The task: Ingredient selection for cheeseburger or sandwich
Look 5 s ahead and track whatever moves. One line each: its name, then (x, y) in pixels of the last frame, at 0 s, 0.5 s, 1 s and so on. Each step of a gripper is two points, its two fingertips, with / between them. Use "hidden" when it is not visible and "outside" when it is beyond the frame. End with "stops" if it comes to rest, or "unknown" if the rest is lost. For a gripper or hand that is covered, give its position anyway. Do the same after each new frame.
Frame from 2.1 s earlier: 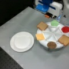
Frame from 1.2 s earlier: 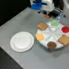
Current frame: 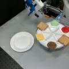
gripper: (39, 17)/(43, 14) (40, 19)/(43, 14) (37, 22)/(41, 18) (37, 24)/(41, 19) (38, 25)/(42, 21) (39, 27)/(42, 22) (40, 27)/(42, 22) (39, 26)/(42, 21) (39, 26)/(42, 21) (40, 26)/(42, 22) (39, 25)/(41, 22)

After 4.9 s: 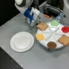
bread slice: (42, 26) (43, 26) (43, 26) (41, 25) (38, 23) (35, 23) (30, 26) (26, 30) (23, 34) (20, 36) (19, 38)
gripper: (39, 26)/(42, 21) (40, 25)/(41, 24) (40, 25)/(41, 24) (39, 24)/(39, 23) (36, 22)/(36, 21) (33, 21)/(33, 20) (28, 24)/(28, 24) (23, 29)/(24, 28) (21, 33)/(21, 33) (17, 33)/(17, 33) (17, 36)/(17, 36)

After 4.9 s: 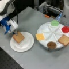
bread slice: (19, 37) (19, 38) (19, 39) (19, 39) (19, 39) (20, 39) (21, 41) (22, 42) stops
gripper: (17, 36)/(17, 35) (17, 38)/(18, 38) (17, 37)/(18, 37) (17, 37)/(18, 37) (17, 37)/(18, 37) (18, 37)/(18, 37) (18, 38)/(18, 37) (17, 38)/(20, 37) (16, 38)/(20, 37) (16, 34)/(20, 34) (22, 27)/(26, 29)

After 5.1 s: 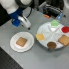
gripper: (24, 26)/(29, 29) (35, 23)/(40, 28) (41, 21)/(46, 25) (45, 23)/(53, 28) (47, 26)/(55, 30) (48, 27)/(56, 31) (48, 29)/(56, 34) (48, 31)/(56, 35) (48, 31)/(56, 35) (49, 31)/(57, 36) (49, 31)/(57, 35)

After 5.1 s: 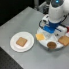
yellow cheese slice: (40, 37) (40, 37) (40, 37) (40, 37) (40, 37) (40, 37) (40, 37) (41, 38) (41, 39) (42, 40) (43, 40)
brown burger patty: (52, 45) (52, 45) (52, 45) (52, 45) (52, 45) (52, 45) (52, 45) (53, 46) (54, 46) (56, 45) (57, 45)
bread slice: (64, 40) (64, 40) (64, 40) (64, 40) (64, 40) (64, 40) (65, 40) (65, 40) (66, 39) (66, 38) (66, 37)
gripper: (49, 31)/(57, 35) (49, 30)/(57, 35) (49, 31)/(57, 35) (49, 31)/(57, 35) (49, 31)/(57, 35) (49, 32)/(57, 36) (49, 32)/(57, 36) (48, 32)/(57, 36) (48, 32)/(57, 35) (48, 33)/(57, 35) (48, 33)/(57, 35)

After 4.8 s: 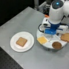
yellow cheese slice: (42, 40) (43, 41) (44, 42) (45, 42) (47, 43) (48, 44) (51, 45) (52, 45) (52, 45) (51, 44) (51, 44)
brown burger patty: (57, 45) (58, 45) (59, 45) (61, 44) (63, 43) (64, 42) (65, 40) (66, 39) (66, 39) (66, 40) (66, 40)
bread slice: (66, 37) (67, 36) (67, 35) (67, 34) (66, 32) (66, 31) (65, 29) (65, 28) (65, 28) (65, 29) (65, 29)
gripper: (48, 33)/(57, 35) (48, 33)/(57, 34) (48, 34)/(57, 34) (48, 34)/(57, 34) (47, 35)/(56, 33) (47, 35)/(56, 33) (47, 35)/(56, 32) (47, 35)/(55, 32) (47, 35)/(56, 32) (48, 33)/(57, 30) (48, 32)/(57, 30)

